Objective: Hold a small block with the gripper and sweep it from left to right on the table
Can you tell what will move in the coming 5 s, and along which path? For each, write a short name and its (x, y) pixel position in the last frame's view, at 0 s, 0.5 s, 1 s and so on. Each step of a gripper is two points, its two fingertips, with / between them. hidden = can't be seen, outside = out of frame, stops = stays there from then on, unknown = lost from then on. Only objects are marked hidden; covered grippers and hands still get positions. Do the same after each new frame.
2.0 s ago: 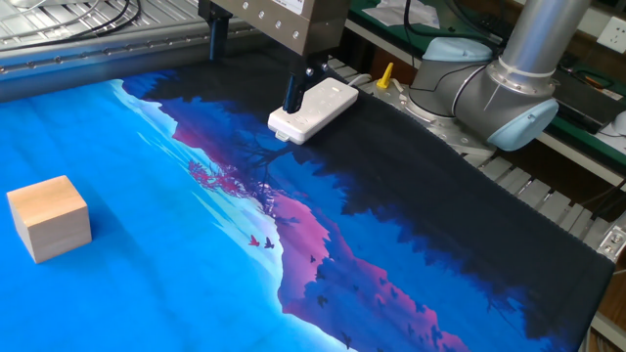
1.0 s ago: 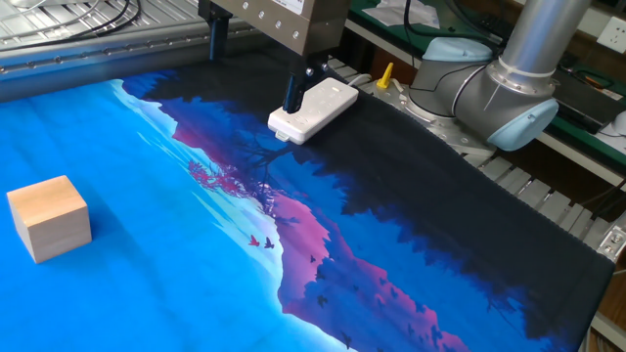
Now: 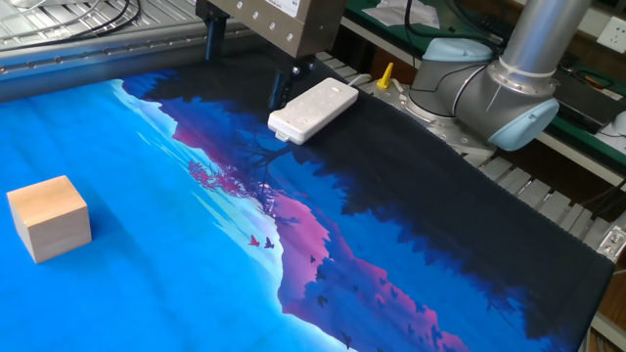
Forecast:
gripper: (247, 85)/(243, 81) (240, 83)/(235, 79) (225, 80)/(220, 76) (204, 76)/(199, 73) (183, 72)/(178, 69) (165, 78)/(160, 75) (168, 80)/(163, 78) (170, 80)/(165, 78) (185, 90)/(181, 87) (171, 94)/(167, 92) (141, 86)/(137, 83)

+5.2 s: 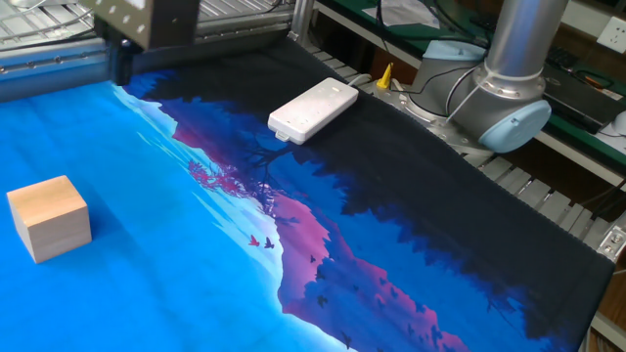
gripper: (122, 84)/(119, 81) (91, 92)/(87, 89) (69, 113)/(65, 110) (68, 126)/(64, 123) (67, 122)/(63, 119) (37, 138)/(33, 135) (44, 145)/(40, 142) (69, 163)/(29, 135) (68, 179)/(1, 132) (54, 192)/outside (49, 203)/outside

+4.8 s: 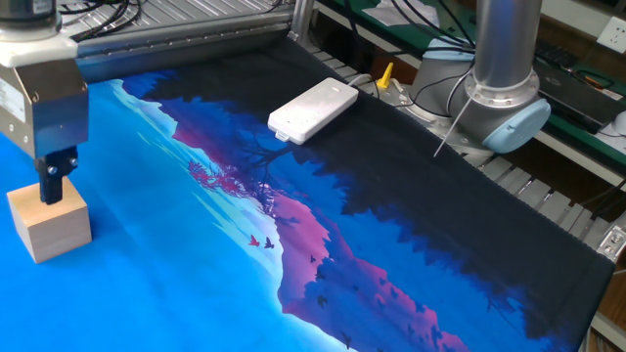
gripper: (51, 198)/outside (49, 212)/(1, 171) (53, 229)/(6, 186) (55, 237)/(8, 195) (62, 238)/(18, 196) (63, 233)/(32, 202) (57, 220)/(49, 211) (58, 218)/(56, 215) (59, 219)/(56, 215) (82, 245)/(44, 201) (88, 248)/(37, 198)

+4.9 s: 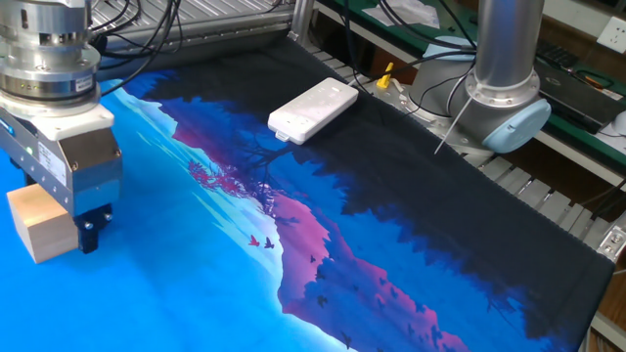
gripper: (89, 248)/(39, 198) (82, 243)/(39, 202) (76, 239)/(38, 195) (55, 216)/(52, 213) (69, 235)/(42, 201) (76, 246)/(35, 204) (73, 247)/(31, 205) (62, 236)/(40, 215) (49, 220)/(46, 216) stops

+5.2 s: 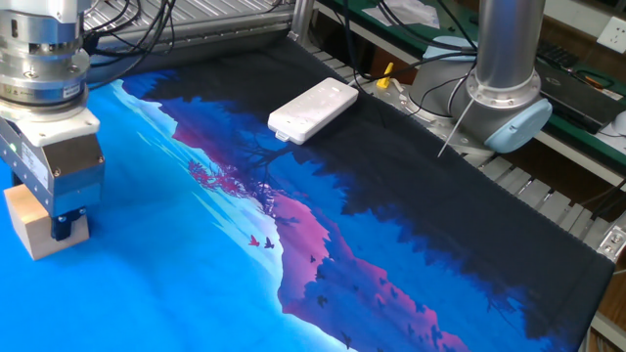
gripper: (45, 213)/(42, 209) (38, 205)/(35, 201) (38, 196)/(35, 192) (28, 192)/(24, 189) (21, 181)/(15, 177) (11, 168)/(5, 165) (6, 162)/outside (9, 156)/(4, 152) (21, 160)/(18, 156) (32, 196)/outside (23, 195)/outside

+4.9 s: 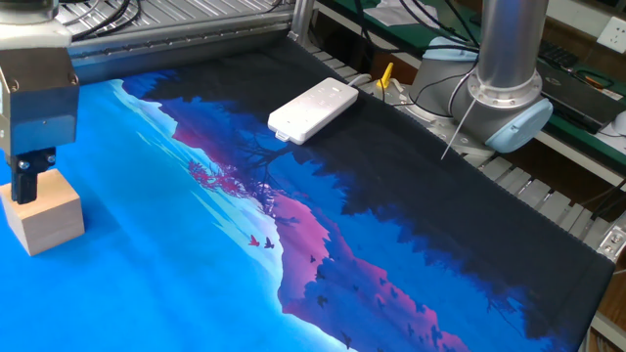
gripper: (24, 197)/outside (25, 195)/outside (29, 207)/outside (39, 213)/(1, 169) (49, 219)/(12, 175) (54, 228)/(17, 184) (55, 233)/(21, 191) (46, 222)/(32, 198) (38, 213)/(36, 209) (42, 215)/(39, 211) (52, 210)/(49, 206)

